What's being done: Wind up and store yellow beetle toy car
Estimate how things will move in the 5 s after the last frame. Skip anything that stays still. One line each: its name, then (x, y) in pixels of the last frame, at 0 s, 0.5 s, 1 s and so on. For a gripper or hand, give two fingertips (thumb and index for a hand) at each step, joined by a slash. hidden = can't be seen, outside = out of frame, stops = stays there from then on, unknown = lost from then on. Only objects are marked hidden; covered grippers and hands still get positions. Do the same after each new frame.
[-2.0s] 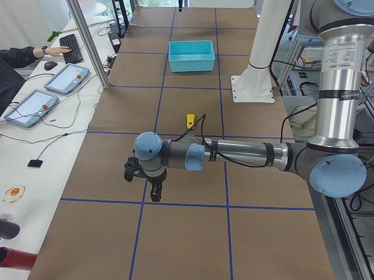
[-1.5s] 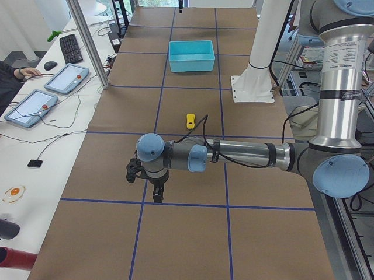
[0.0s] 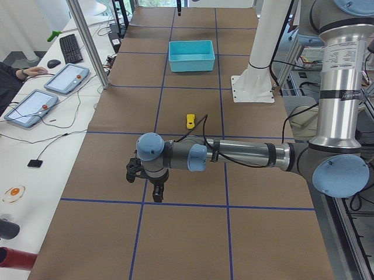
robot's left gripper: (161, 198)/(163, 178) (161, 199)/(164, 178) (161, 198)/(164, 178) (160, 194)/(163, 174) (160, 173)/(165, 154) (168, 136)/(177, 123) (169, 110)/(184, 104) (181, 99)/(196, 98) (190, 106)/(205, 105) (189, 112)/(203, 111) (186, 114)/(200, 113)

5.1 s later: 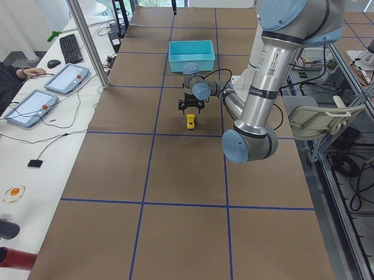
robot's left gripper: (184, 114)/(198, 114) (183, 117)/(197, 116) (183, 118)/(197, 117) (183, 118)/(196, 118) (185, 119)/(193, 118) (182, 116)/(190, 116) (182, 113)/(190, 113) (184, 113)/(191, 113) (184, 113)/(191, 113) (183, 116)/(191, 115) (183, 120)/(191, 120)

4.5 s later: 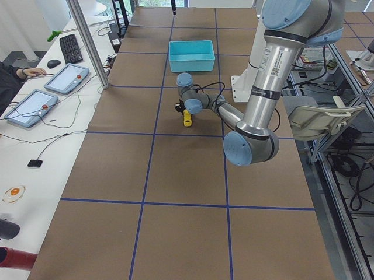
yellow beetle toy car: (187, 118) (187, 122) (187, 126) (188, 130) (188, 132) (188, 135) (188, 137) (187, 134) (187, 115) (186, 96) (186, 85)
robot's left gripper: (183, 115)/(191, 115) (183, 120)/(191, 120) (184, 123)/(191, 123) (184, 125)/(191, 125) (183, 128)/(191, 127) (183, 130)/(191, 129) (183, 133)/(191, 133) (184, 136)/(192, 135) (182, 136)/(195, 135) (181, 136)/(195, 134) (177, 137)/(192, 133)

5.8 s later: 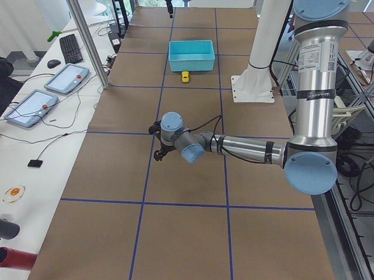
person's hand: outside outside outside outside outside (16, 83)/(15, 88) (24, 80)/(24, 85) (33, 77)/(34, 82) stops
robot's left gripper: (160, 160)/(174, 150) (158, 179)/(167, 162) (162, 187)/(167, 167) (167, 208)/(170, 186) (166, 210)/(168, 188) (164, 209)/(165, 187) (169, 210)/(168, 188) (171, 213)/(170, 191) stops
robot's right gripper: (170, 18)/(168, 13) (171, 27)/(166, 22) (182, 39)/(174, 35) (187, 47)/(177, 44) (194, 58)/(182, 56) (197, 66)/(185, 64) (193, 72)/(181, 71) (192, 74)/(180, 73) (191, 75)/(180, 74) (189, 77)/(181, 77) (188, 76)/(182, 75)

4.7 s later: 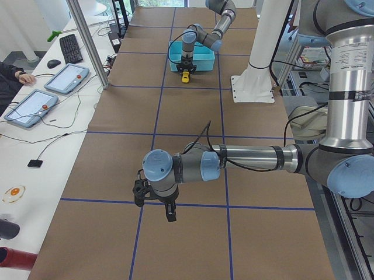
yellow beetle toy car: (185, 77) (185, 64) (184, 52) (185, 52) (185, 52) (186, 54) (187, 57) stops
robot's right gripper: (188, 78)/(182, 77) (188, 71)/(182, 70) (187, 54)/(180, 53) (186, 47)/(180, 47) (187, 51)/(181, 51) (188, 57)/(182, 57) (189, 59)/(183, 59) (190, 54)/(178, 54) (181, 24)/(170, 22) (182, 5)/(178, 1) (185, 0)/outside

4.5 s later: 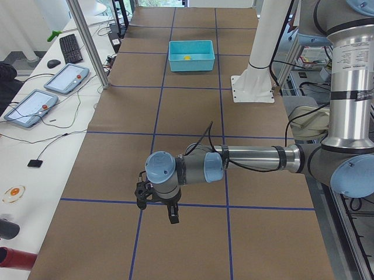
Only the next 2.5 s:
robot's right gripper: (181, 6)/(177, 2) (185, 0)/outside stops

